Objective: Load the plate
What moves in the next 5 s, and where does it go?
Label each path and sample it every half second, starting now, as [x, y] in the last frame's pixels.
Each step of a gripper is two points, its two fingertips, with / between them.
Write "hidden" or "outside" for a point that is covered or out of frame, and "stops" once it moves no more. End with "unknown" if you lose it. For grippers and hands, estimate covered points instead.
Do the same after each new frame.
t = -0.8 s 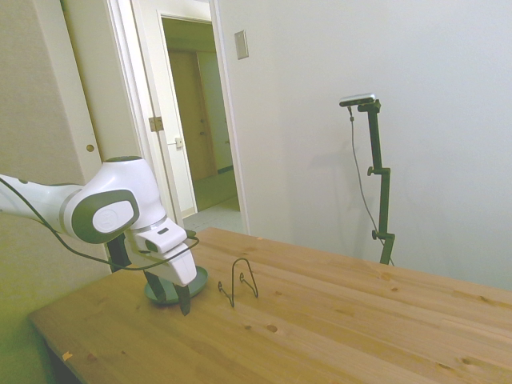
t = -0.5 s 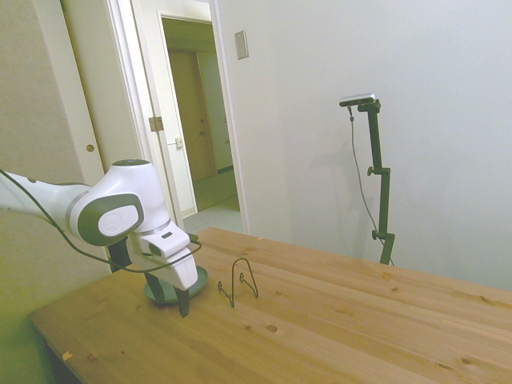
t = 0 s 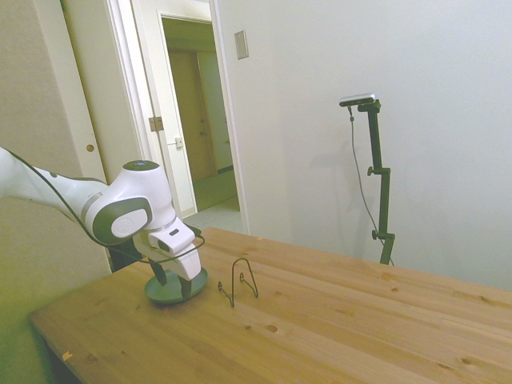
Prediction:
dark green plate: [176, 286] [176, 286] [176, 286] [176, 286] [176, 286] [176, 285] [170, 276] [161, 261] [152, 246] [175, 241] [199, 236]
gripper: [186, 296]/[166, 283] [182, 296]/[161, 283] [177, 299]/[163, 279] [180, 304]/[165, 283] [182, 302]/[167, 282] [182, 302]/[171, 287] [181, 301]/[176, 294] [182, 295]/[182, 294] [167, 252]/[167, 252] [187, 234]/[187, 234] [204, 228]/[204, 228]

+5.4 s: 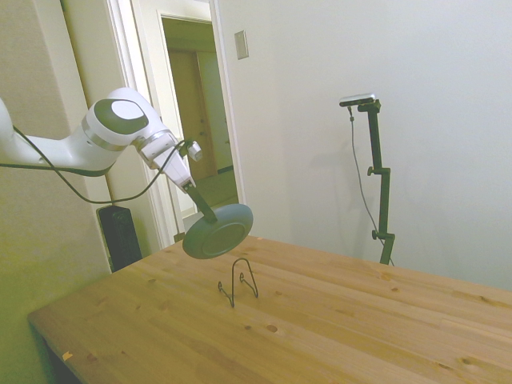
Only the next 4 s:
dark green plate: [218, 231] [226, 234] [229, 237] [229, 241] [230, 247] [231, 253] [233, 256] [233, 258] [235, 261]
gripper: [213, 219]/[213, 219] [221, 225]/[221, 225] [220, 222]/[220, 222] [218, 220]/[218, 220] [219, 228]/[219, 228] [221, 232]/[221, 232] [222, 235]/[222, 235] [221, 238]/[222, 238] [220, 239]/[221, 241]

